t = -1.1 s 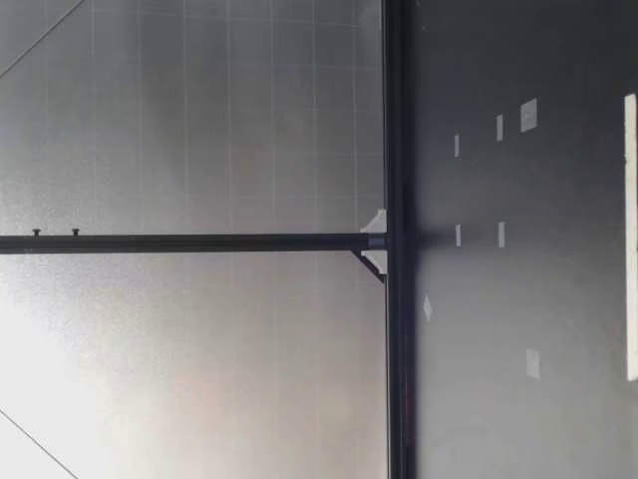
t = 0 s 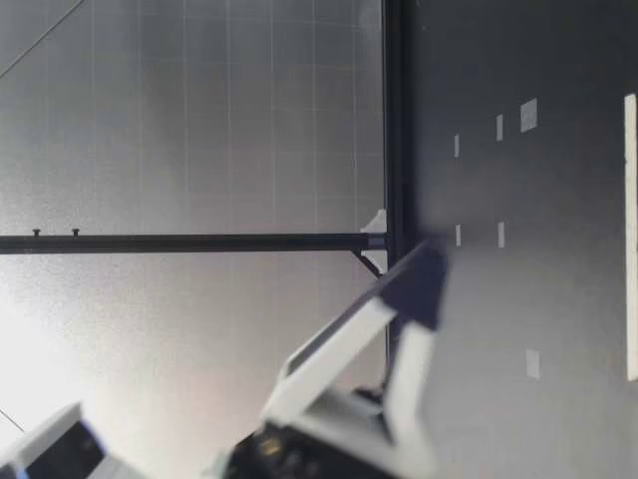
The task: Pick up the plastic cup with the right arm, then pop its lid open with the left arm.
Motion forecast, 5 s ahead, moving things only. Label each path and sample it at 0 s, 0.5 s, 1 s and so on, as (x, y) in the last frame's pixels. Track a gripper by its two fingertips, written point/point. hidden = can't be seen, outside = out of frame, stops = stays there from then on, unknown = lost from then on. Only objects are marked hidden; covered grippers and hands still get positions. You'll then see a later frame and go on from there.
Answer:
clear plastic cup: hidden hidden hidden hidden hidden hidden hidden hidden hidden (560, 137) (255, 31)
clear plastic lid: hidden hidden hidden hidden hidden hidden hidden hidden hidden (550, 156) (215, 41)
left gripper: (440, 245)/(432, 241) outside outside outside outside outside outside outside outside (576, 199)/(570, 196) (432, 254)/(464, 258)
right gripper: outside outside outside outside outside outside outside outside outside (604, 125)/(560, 118) (285, 14)/(269, 18)

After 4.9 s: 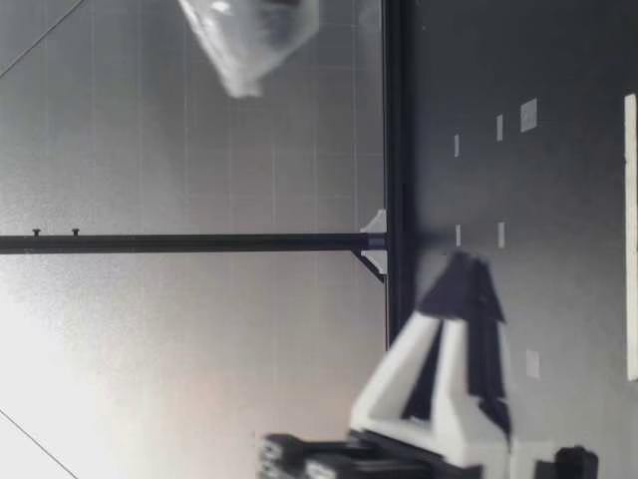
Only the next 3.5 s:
clear plastic cup: (253, 28) (271, 54) (338, 162) (416, 151) (385, 130) (286, 122) (301, 122) (304, 123)
clear plastic lid: (212, 38) (231, 62) (306, 172) (378, 155) (491, 84) (604, 1) stops
left gripper: (460, 253)/(478, 259) (233, 258)/(357, 249) (210, 235)/(367, 227) (208, 246)/(362, 231) (256, 273)/(336, 257) (364, 278)/(348, 264) (414, 279)/(377, 259) (421, 275)/(383, 255)
right gripper: (282, 10)/(267, 14) (305, 42)/(283, 48) (384, 160)/(357, 156) (471, 170)/(431, 158) (431, 140)/(411, 155) (325, 135)/(327, 165) (342, 135)/(342, 165) (346, 135)/(346, 165)

